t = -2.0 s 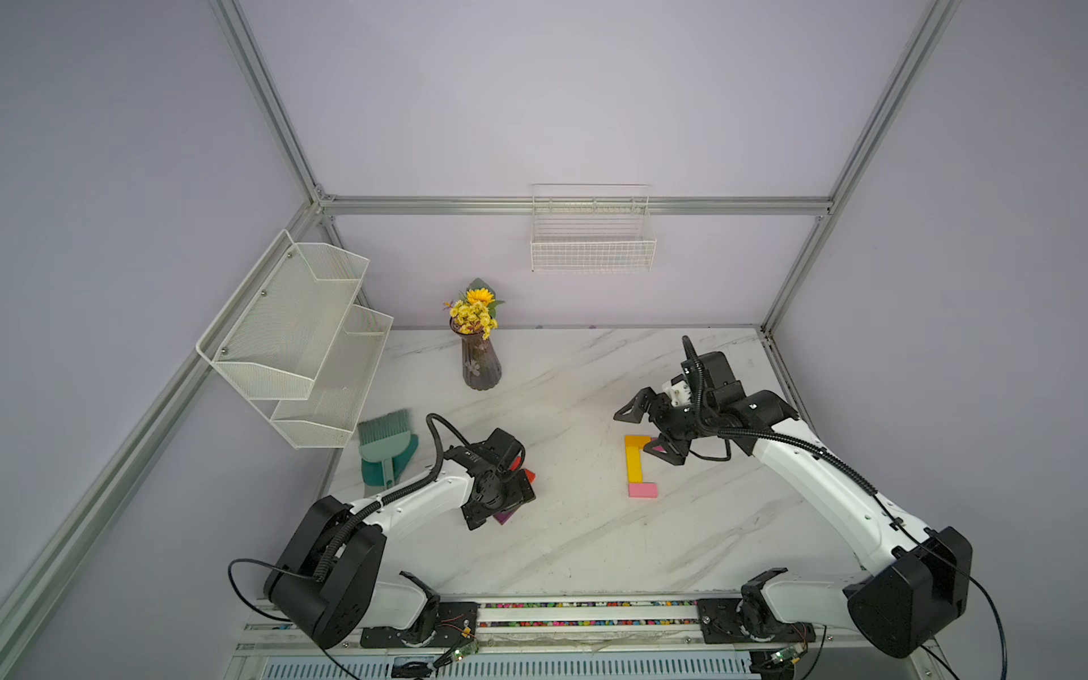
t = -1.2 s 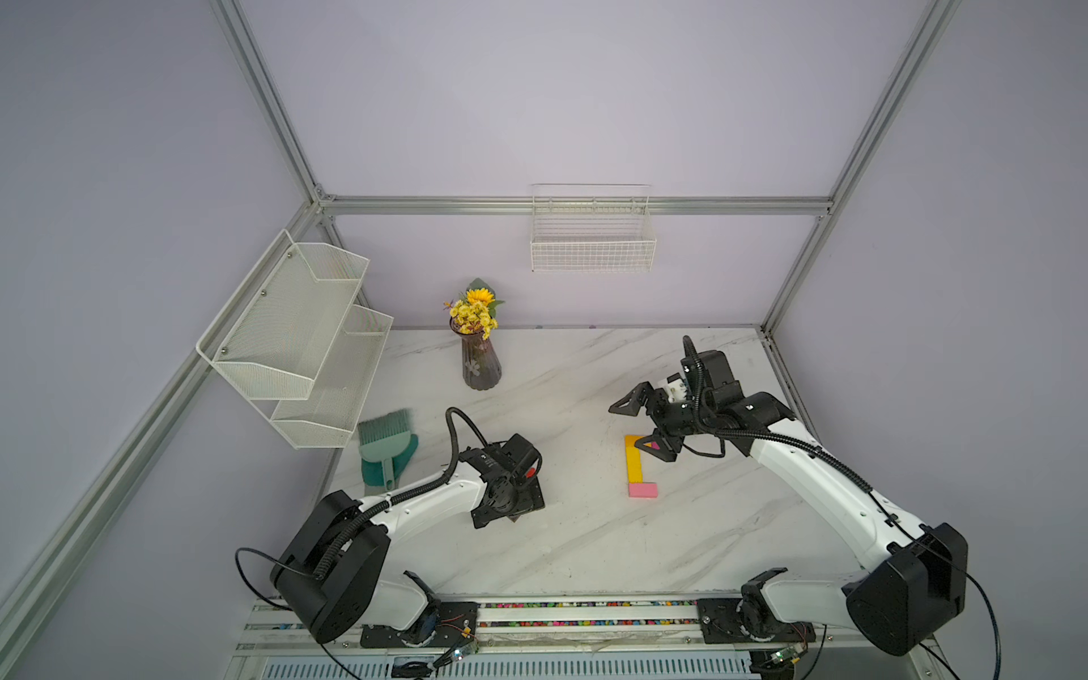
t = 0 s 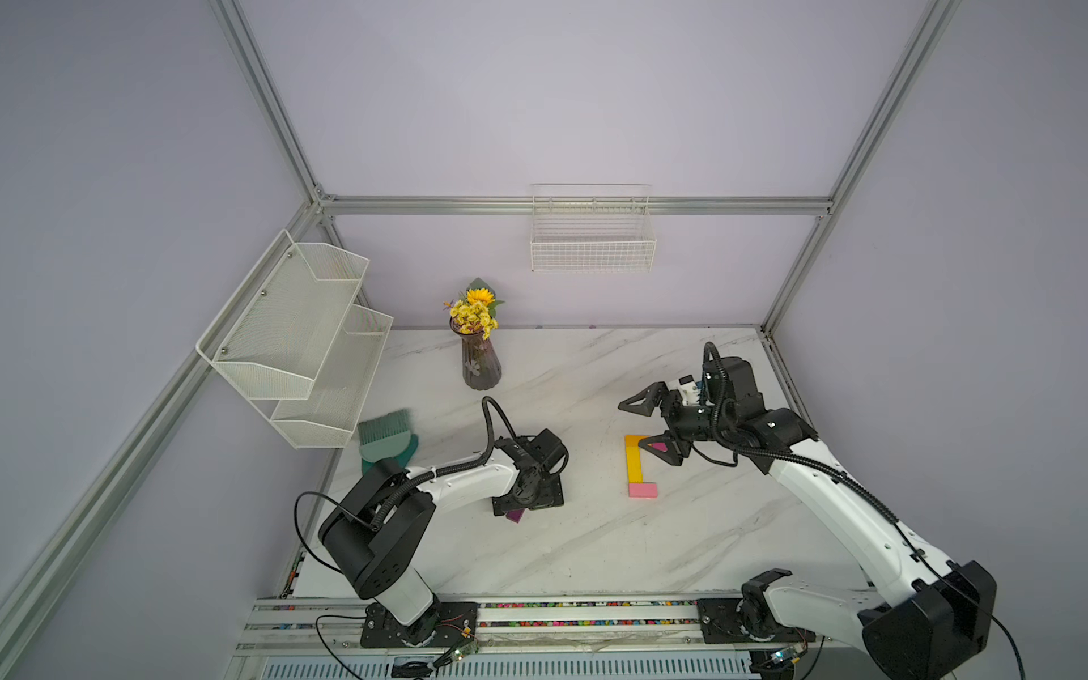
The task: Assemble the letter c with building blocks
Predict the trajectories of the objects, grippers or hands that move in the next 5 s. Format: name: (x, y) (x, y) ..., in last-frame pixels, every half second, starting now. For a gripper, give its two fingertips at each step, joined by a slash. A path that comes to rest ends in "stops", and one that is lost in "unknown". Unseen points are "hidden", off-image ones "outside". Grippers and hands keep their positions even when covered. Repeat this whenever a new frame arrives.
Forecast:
dark purple block: (517, 510) (526, 508) (528, 508) (531, 507) (586, 474) (641, 467) (668, 479) (679, 491) (683, 500) stops
robot's left gripper: (511, 507)/(553, 500) (521, 510)/(563, 503) (520, 512)/(549, 508) (527, 511)/(539, 510) (576, 464)/(588, 466) (646, 473)/(657, 477) (678, 472)/(690, 476) (679, 492)/(690, 497) (678, 494)/(700, 503) (657, 485)/(684, 496) (571, 459)/(606, 461)
robot's right gripper: (620, 406)/(638, 443) (639, 441)/(661, 477) (650, 455)/(675, 491) (660, 461)/(685, 498) (686, 458)/(710, 498) (719, 429)/(738, 473) (735, 434)/(749, 478) (723, 450)/(734, 495) (723, 454)/(732, 498) (720, 465)/(731, 507) (705, 505)/(719, 544)

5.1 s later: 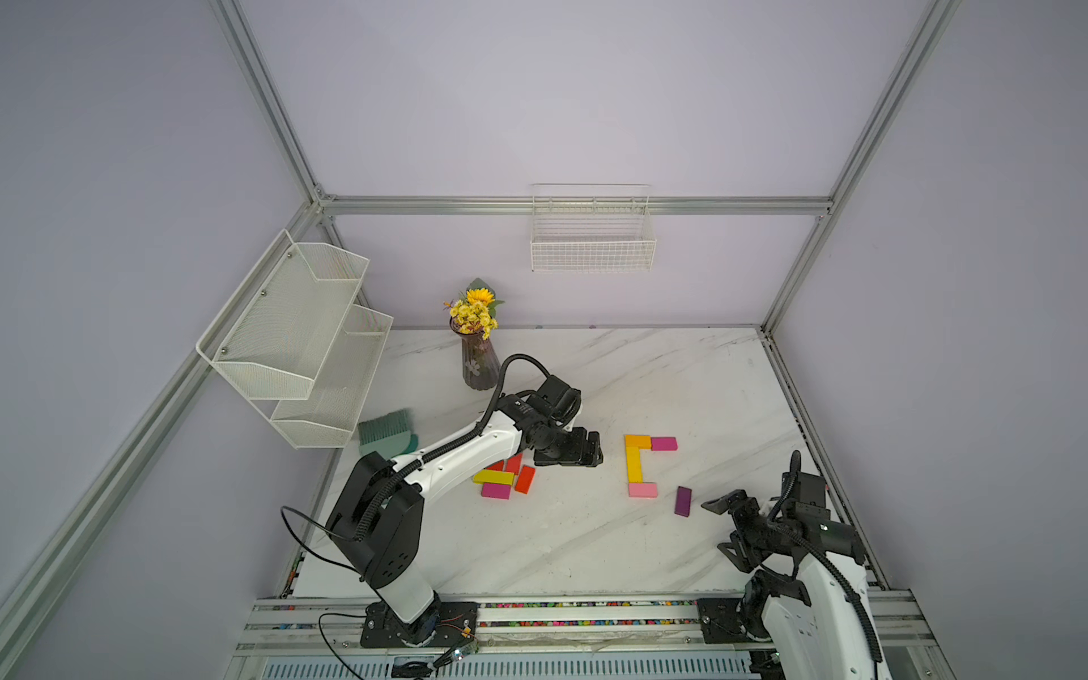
robot's right gripper: (703, 506)/(718, 545) (683, 490)/(707, 524) (674, 486)/(697, 518) (662, 478)/(684, 510) (659, 465)/(696, 478) (659, 501)/(694, 517) (649, 502)/(681, 523) (644, 492)/(674, 514) (640, 486)/(670, 508) stops

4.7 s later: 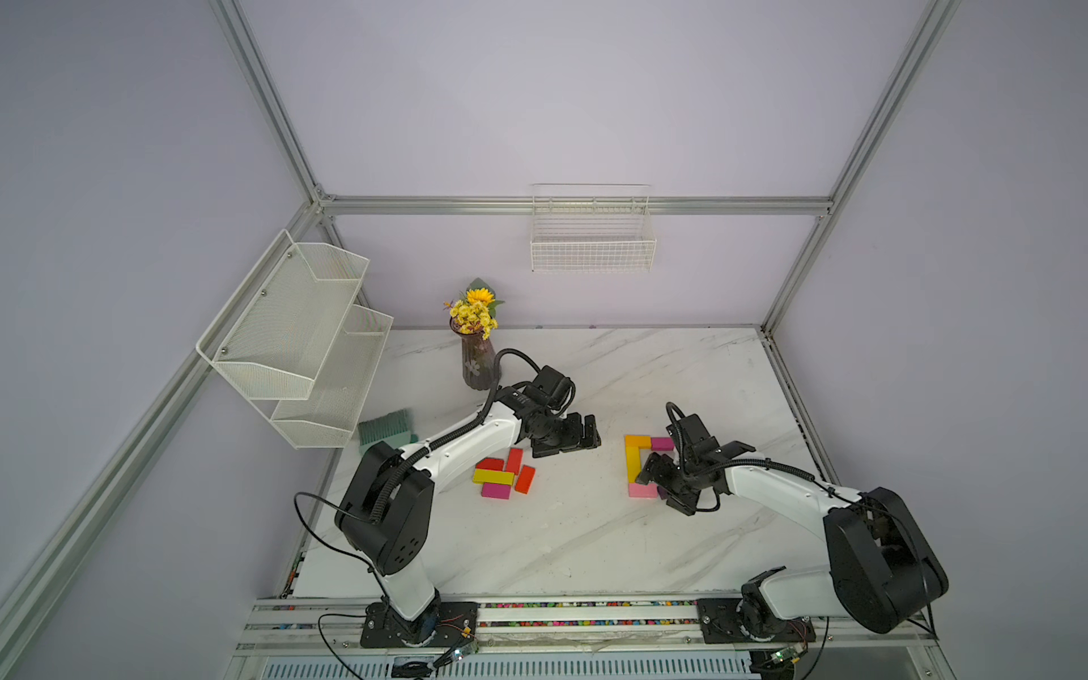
robot's right gripper: (637, 480)/(666, 503) (637, 472)/(666, 495) (664, 453)/(692, 480) (663, 462)/(692, 488) (660, 460)/(687, 485) (660, 461)/(687, 486) (662, 447)/(687, 472) (647, 448)/(674, 471) stops

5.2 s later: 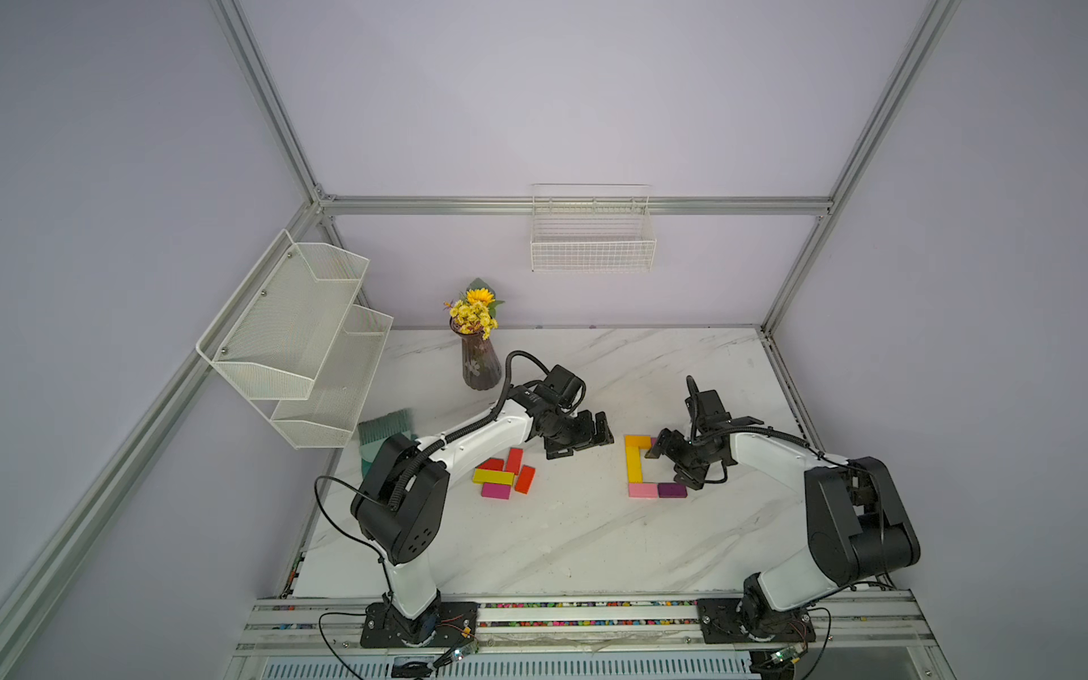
robot's left gripper: (576, 452)/(614, 441) (579, 454)/(617, 442) (582, 452)/(619, 437) (583, 451)/(620, 435) (582, 455)/(618, 439) (582, 456)/(618, 439) (582, 456)/(619, 440) (582, 456)/(619, 440) (543, 445)/(583, 432) (515, 475)/(556, 470) (521, 474)/(557, 471)
robot's right gripper: (646, 456)/(673, 478) (651, 441)/(680, 465) (661, 467)/(693, 491) (659, 471)/(692, 493) (656, 472)/(687, 493) (654, 470)/(685, 490) (653, 470)/(683, 490) (652, 470)/(683, 490) (651, 436)/(679, 457) (605, 448)/(638, 464) (611, 437)/(648, 452)

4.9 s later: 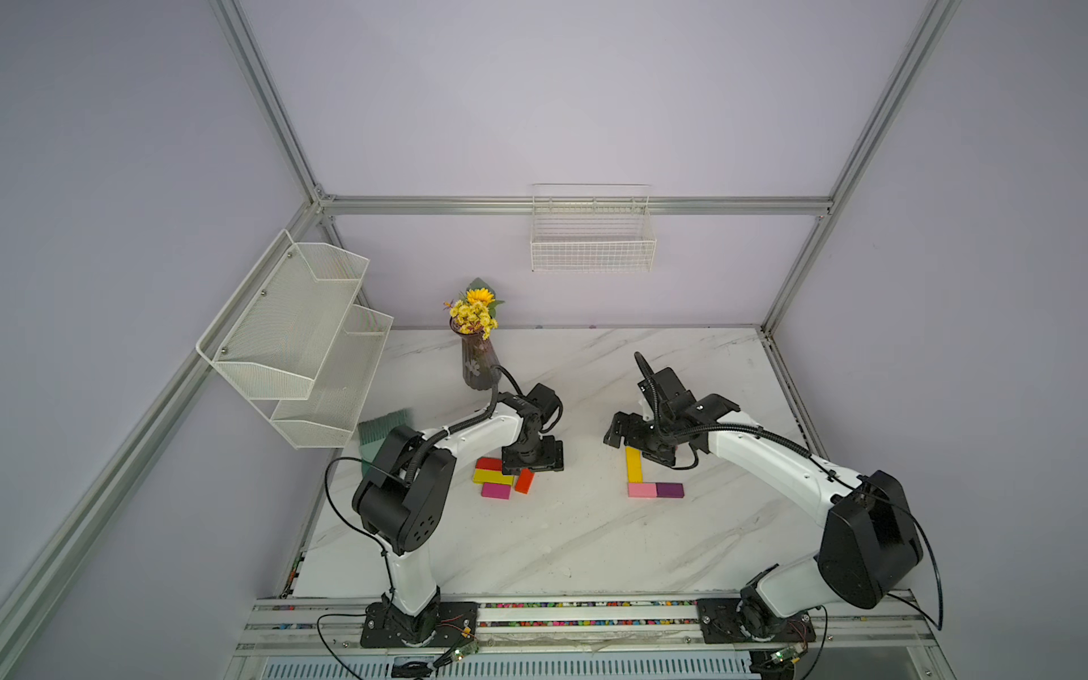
orange-red block: (525, 479) (527, 481) (552, 461) (567, 449) (574, 453) (575, 453) (575, 451) (575, 450) hidden (575, 450) (575, 450)
robot's left gripper: (522, 472)/(558, 469) (523, 482)/(551, 479) (550, 462)/(561, 460) (568, 449)/(576, 441) (573, 460)/(578, 448) (579, 462)/(590, 430) (556, 448)/(580, 414) (487, 455)/(519, 425) (473, 468)/(505, 438) (478, 463)/(511, 435) (503, 442)/(537, 425)
robot's right gripper: (605, 440)/(642, 454) (634, 424)/(667, 445) (627, 416)/(656, 440) (631, 413)/(659, 434) (633, 422)/(662, 442) (633, 424)/(663, 444) (597, 434)/(628, 448) (548, 460)/(581, 471) (536, 452)/(568, 464) (537, 451)/(569, 462) (542, 433)/(574, 446)

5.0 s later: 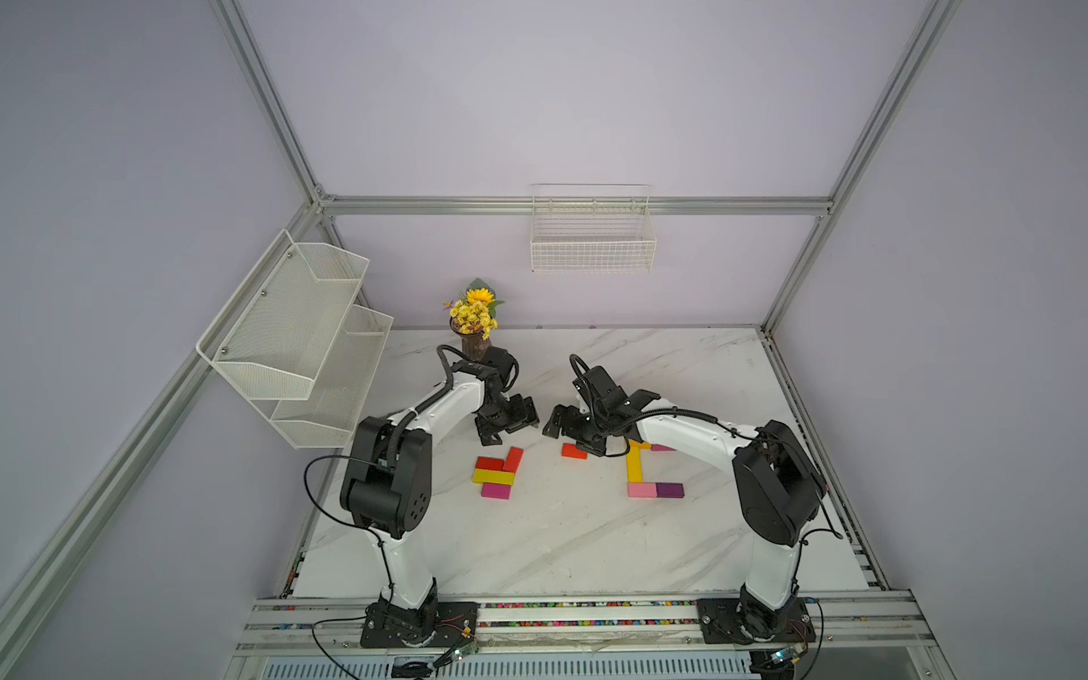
red block: (513, 461) (513, 461) (513, 461) (514, 462) (520, 459) (530, 453) (541, 446) stops
robot's left gripper: (504, 441)/(537, 426) (500, 449)/(528, 449) (500, 455)/(526, 455) (506, 455)/(526, 456) (516, 455)/(527, 455) (527, 451)/(536, 444) (532, 448)/(537, 438) (540, 449)/(549, 426) (532, 435)/(553, 406) (524, 433)/(554, 417) (533, 432)/(562, 416)
robot's right gripper: (543, 432)/(575, 446) (556, 430)/(587, 445) (561, 429)/(591, 444) (566, 425)/(596, 441) (570, 424)/(600, 440) (571, 423)/(600, 439) (571, 423)/(600, 439) (572, 426)/(601, 441) stops

